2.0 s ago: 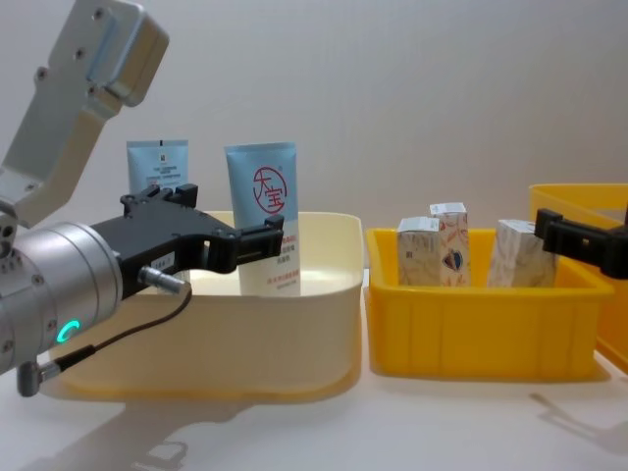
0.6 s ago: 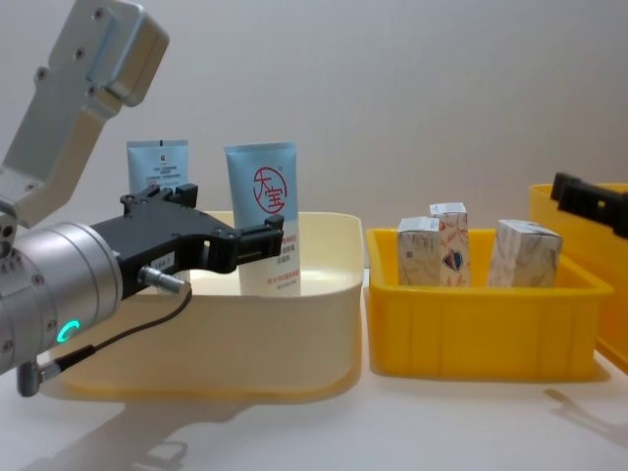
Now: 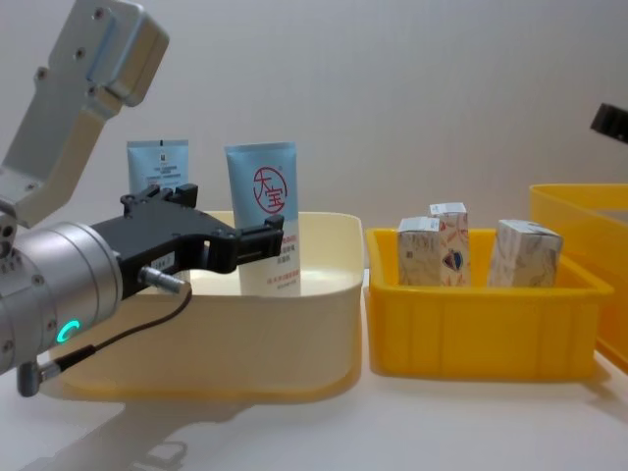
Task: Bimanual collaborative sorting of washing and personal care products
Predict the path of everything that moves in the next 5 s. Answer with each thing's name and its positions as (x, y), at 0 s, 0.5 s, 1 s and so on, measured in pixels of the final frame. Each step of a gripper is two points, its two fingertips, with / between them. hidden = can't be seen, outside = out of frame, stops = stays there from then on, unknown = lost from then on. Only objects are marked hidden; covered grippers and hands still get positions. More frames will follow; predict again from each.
white patterned soap box: (519, 275) (519, 275) (519, 275) (519, 275) (519, 275) (519, 275) (519, 275) (519, 275) (519, 275) (516, 275) (504, 275)
right gripper: (599, 120)/(626, 128) (604, 100)/(626, 112) (567, 101)/(620, 111) (508, 123)/(584, 128) (485, 177)/(557, 178) (491, 222)/(563, 219) (491, 227)/(563, 224) (485, 215)/(555, 213) (470, 236)/(539, 234) (459, 239)/(527, 236) (468, 240)/(511, 237)

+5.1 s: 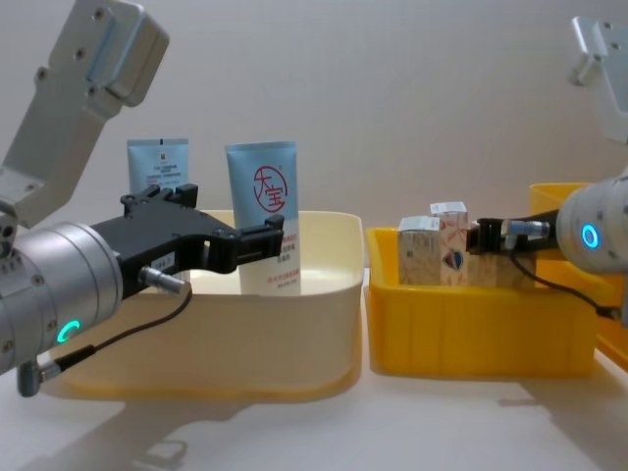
white patterned soap box: (501, 275) (499, 274) (490, 201) (536, 123) (615, 56) hidden hidden hidden hidden hidden hidden
left gripper: (277, 236)/(190, 197) (277, 236)/(190, 197) (277, 236)/(190, 197) (277, 236)/(190, 197) (277, 236)/(190, 197) (277, 236)/(190, 197) (277, 236)/(190, 197) (277, 236)/(190, 197) (272, 243)/(191, 206) (265, 253)/(193, 222) (275, 252)/(205, 224)
right gripper: (470, 240)/(507, 237) (470, 239)/(505, 237) (469, 160)/(508, 159) (523, 73)/(554, 73) (608, 0)/(626, 2) outside outside outside outside outside outside

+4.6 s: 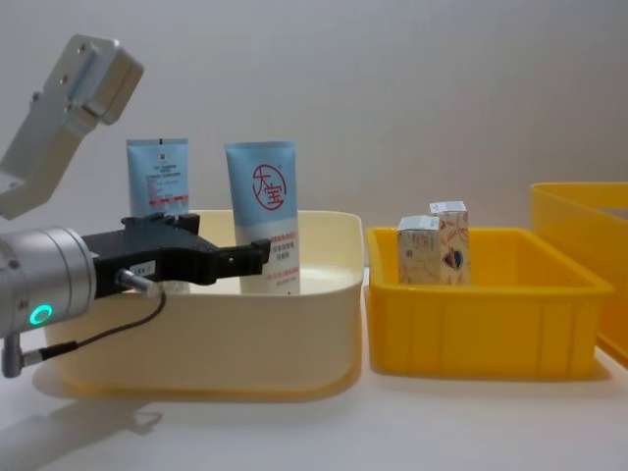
blue and white tube with red logo: (267, 235) (266, 235) (266, 235) (265, 235) (266, 235) (267, 235) (267, 235) (264, 232) (258, 223) (252, 220) (248, 202)
left gripper: (264, 255)/(193, 225) (278, 252)/(208, 224) (292, 248)/(222, 223) (302, 245)/(237, 223) (296, 242)/(252, 227) (290, 239)/(265, 231) (290, 239)/(265, 230) (287, 235)/(262, 226) (281, 223)/(256, 215) (275, 217)/(251, 209) (271, 198)/(248, 191)

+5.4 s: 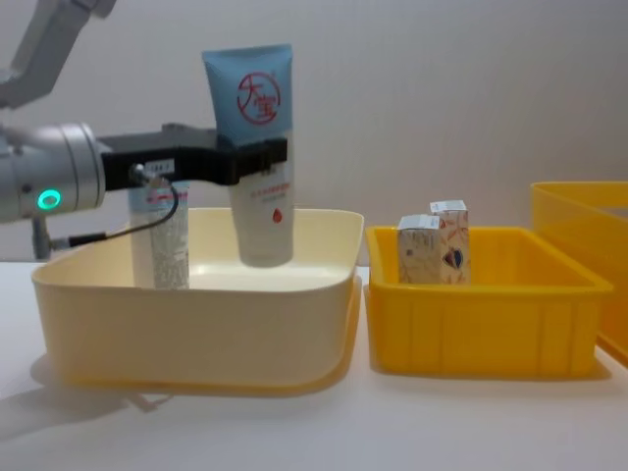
blue and white tube with red logo: (257, 152) (284, 105) (295, 78) (295, 60) (289, 56) (290, 70) (295, 90) (303, 105) (325, 95) (347, 84) (365, 84)
left gripper: (282, 151)/(260, 147) (309, 103)/(286, 100) (318, 74)/(297, 72) (315, 54)/(296, 54) (309, 51)/(290, 51) (309, 64)/(290, 63) (314, 84)/(295, 81) (322, 98)/(304, 95) (346, 87)/(328, 84) (369, 76)/(351, 73) (386, 74)/(369, 71)
right gripper: outside outside outside outside outside outside outside (570, 88)/(624, 82) (502, 106)/(562, 89) (433, 124)/(500, 95) (404, 119)/(476, 90)

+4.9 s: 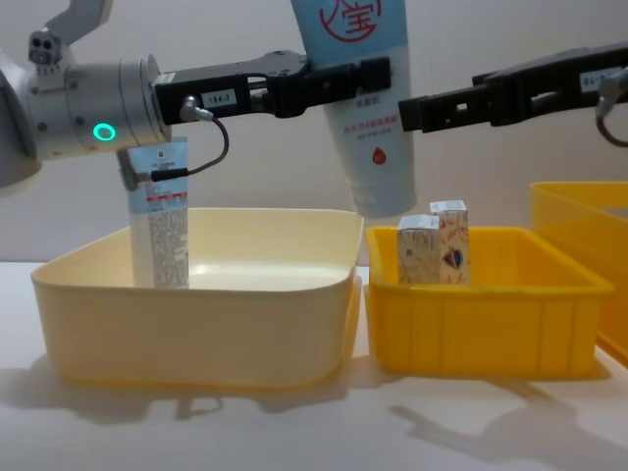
blue and white tube with red logo: (363, 83) (371, 84) (373, 83) (366, 87) (358, 91) (355, 93) stops
left gripper: (385, 74)/(367, 71) (392, 74)/(375, 71) (395, 73)/(377, 70) (389, 76)/(371, 73) (381, 80)/(364, 78) (379, 83)/(361, 80) stops
right gripper: (405, 115)/(477, 87) (401, 135)/(474, 103) (379, 169)/(450, 132) (348, 161)/(414, 131) (326, 158)/(387, 131) (314, 157)/(371, 132) (321, 153)/(351, 138) (321, 152)/(345, 139) stops

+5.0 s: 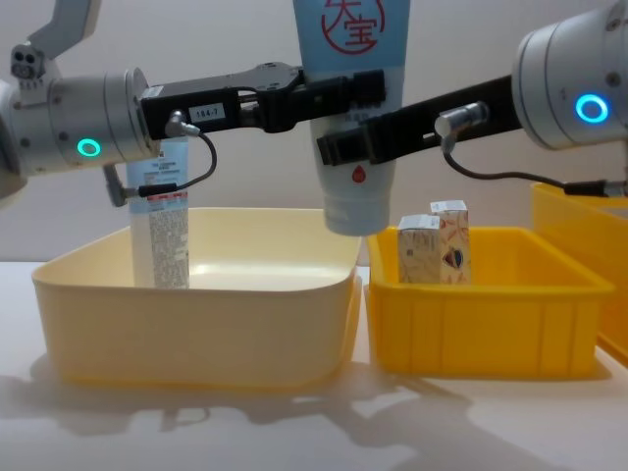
blue and white tube with red logo: (354, 98) (354, 98) (367, 87) (447, 69) (544, 40) (605, 8) hidden hidden hidden hidden hidden
right gripper: (323, 151)/(344, 139) (323, 150)/(344, 139) (336, 139)/(357, 129) (417, 121)/(438, 111) (513, 87)/(534, 79) (575, 46)/(596, 41) outside outside outside outside outside

